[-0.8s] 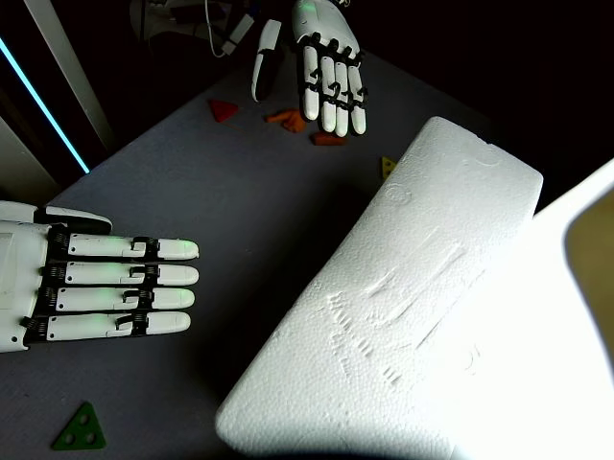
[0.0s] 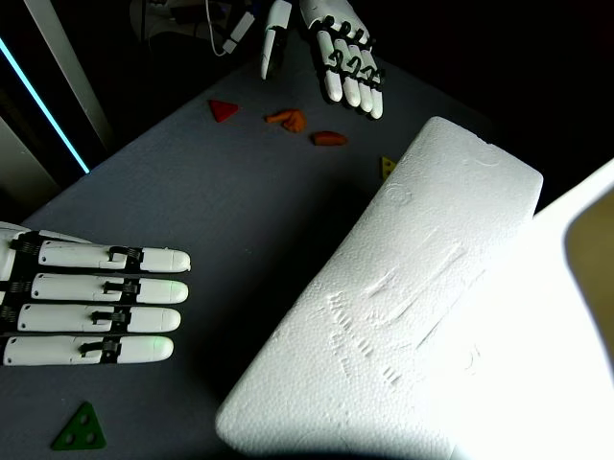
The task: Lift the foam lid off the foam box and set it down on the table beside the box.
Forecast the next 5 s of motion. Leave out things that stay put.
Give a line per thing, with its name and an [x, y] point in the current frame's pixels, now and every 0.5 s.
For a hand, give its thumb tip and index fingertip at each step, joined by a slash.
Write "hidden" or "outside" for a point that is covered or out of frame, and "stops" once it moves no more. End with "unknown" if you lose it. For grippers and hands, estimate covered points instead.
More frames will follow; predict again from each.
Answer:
white foam lid: [408, 297] [408, 297] [408, 297] [408, 297] [408, 297] [408, 297] [408, 297] [408, 297] [409, 297] [409, 297] [413, 282]
left robot hand: [98, 247]/[190, 262] [101, 282]/[170, 323] [109, 339]/[160, 441] [156, 363]/[187, 452] [196, 383]/[214, 458] [215, 390]/[238, 458] [225, 372]/[253, 458] [236, 370]/[264, 458] [241, 369]/[270, 458] [242, 372]/[269, 458] [249, 355]/[277, 458]
right robot hand: [264, 79]/[337, 101] [299, 79]/[388, 76] [342, 89]/[448, 64] [367, 105]/[479, 88] [385, 120]/[502, 112] [390, 134]/[503, 136] [390, 143]/[502, 146] [393, 152]/[500, 148] [395, 158]/[498, 150] [396, 160]/[496, 149] [403, 150]/[502, 129]

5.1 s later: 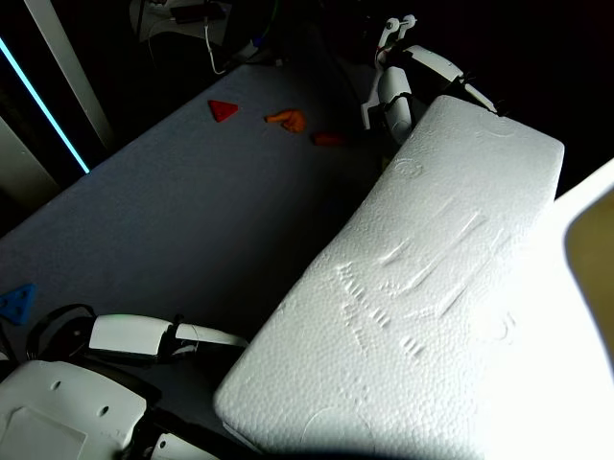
white foam lid: [414, 278] [390, 251] [355, 224] [324, 201] [292, 189] [261, 198] [245, 209] [235, 233] [235, 247] [237, 257] [238, 259]
left robot hand: [251, 349]/[280, 458] [208, 317]/[245, 458] [159, 282]/[211, 412] [124, 253]/[185, 359] [104, 236]/[160, 319] [85, 241]/[140, 316] [80, 244]/[139, 315] [79, 265]/[134, 343] [76, 272]/[130, 354] [72, 275]/[127, 358] [95, 254]/[160, 320]
right robot hand: [406, 147]/[505, 123] [395, 115]/[502, 86] [373, 86]/[477, 57] [353, 69]/[455, 39] [331, 64]/[429, 39] [303, 73]/[392, 63] [288, 91]/[370, 88] [280, 109]/[359, 112] [279, 109]/[360, 120] [281, 104]/[364, 125] [273, 103]/[354, 128]

